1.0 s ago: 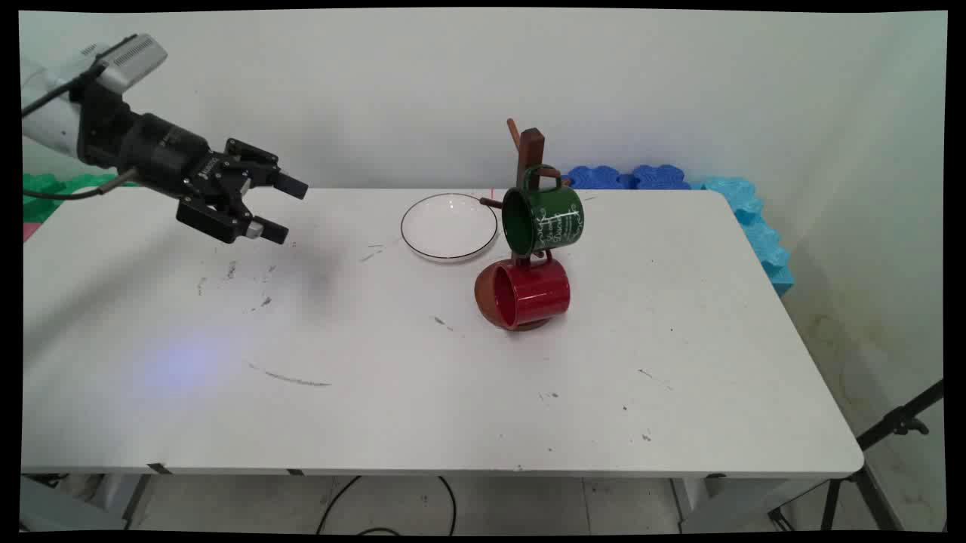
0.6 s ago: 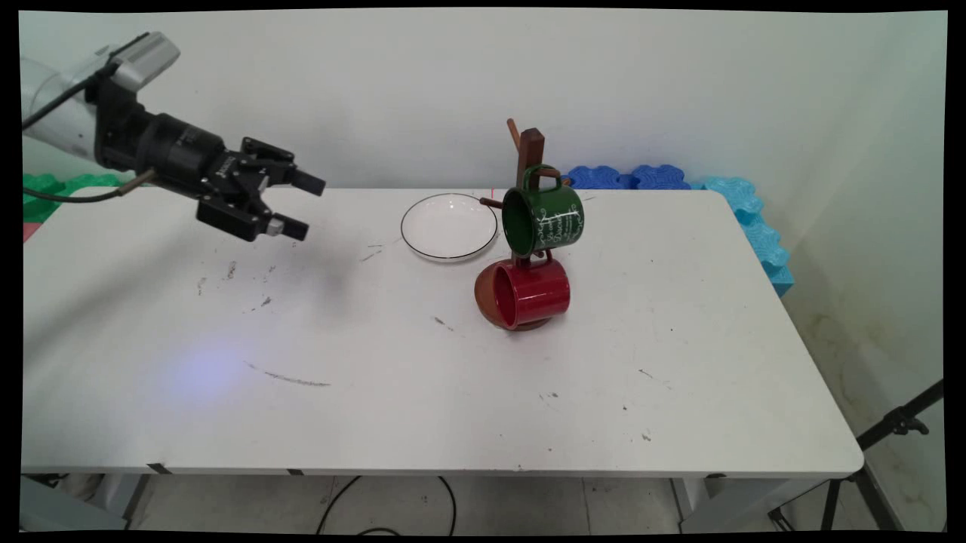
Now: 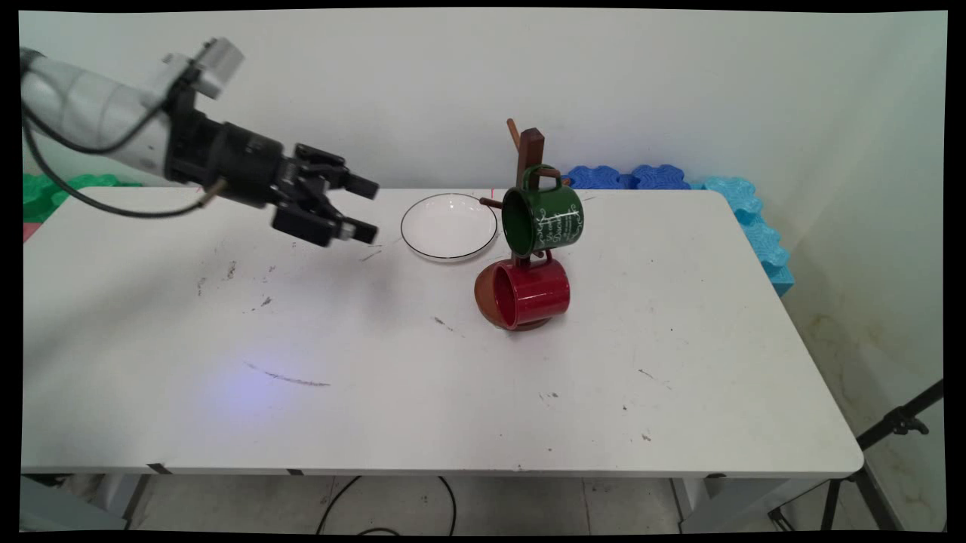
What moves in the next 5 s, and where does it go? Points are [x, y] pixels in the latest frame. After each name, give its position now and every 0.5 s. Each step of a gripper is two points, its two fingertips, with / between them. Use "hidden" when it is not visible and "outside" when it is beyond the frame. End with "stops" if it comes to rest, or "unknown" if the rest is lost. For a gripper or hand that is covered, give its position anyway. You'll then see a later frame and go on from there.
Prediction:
green mug with white lettering: [543, 216] [543, 216] [543, 216] [543, 216] [543, 216] [543, 216] [544, 214] [549, 210] [556, 205] [550, 205] [522, 209]
black robot gripper: [376, 192]/[374, 235] [421, 230]/[432, 276] [469, 247]/[491, 291] [499, 236]/[521, 276] [528, 225]/[552, 261] [546, 220]/[570, 253] [559, 228]/[570, 243] [566, 230]/[569, 236] [572, 226]/[575, 232] [565, 227]/[567, 233] [532, 234]/[534, 242]

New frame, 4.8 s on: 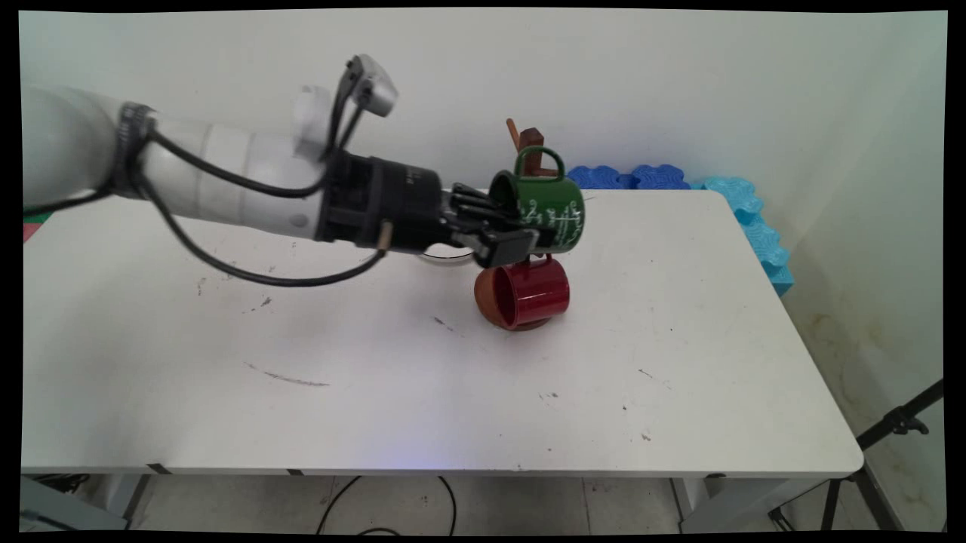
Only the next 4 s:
green mug with white lettering: [537, 208] [499, 211] [445, 233] [389, 256] [351, 280] [362, 306] [373, 329] [382, 333] [387, 335]
black robot gripper: [551, 231]/[554, 238] [503, 239]/[504, 248] [446, 259]/[446, 267] [388, 279]/[386, 286] [348, 301]/[345, 307] [358, 325]/[355, 332] [368, 347]/[365, 353] [378, 350]/[375, 356] [383, 353]/[380, 359]

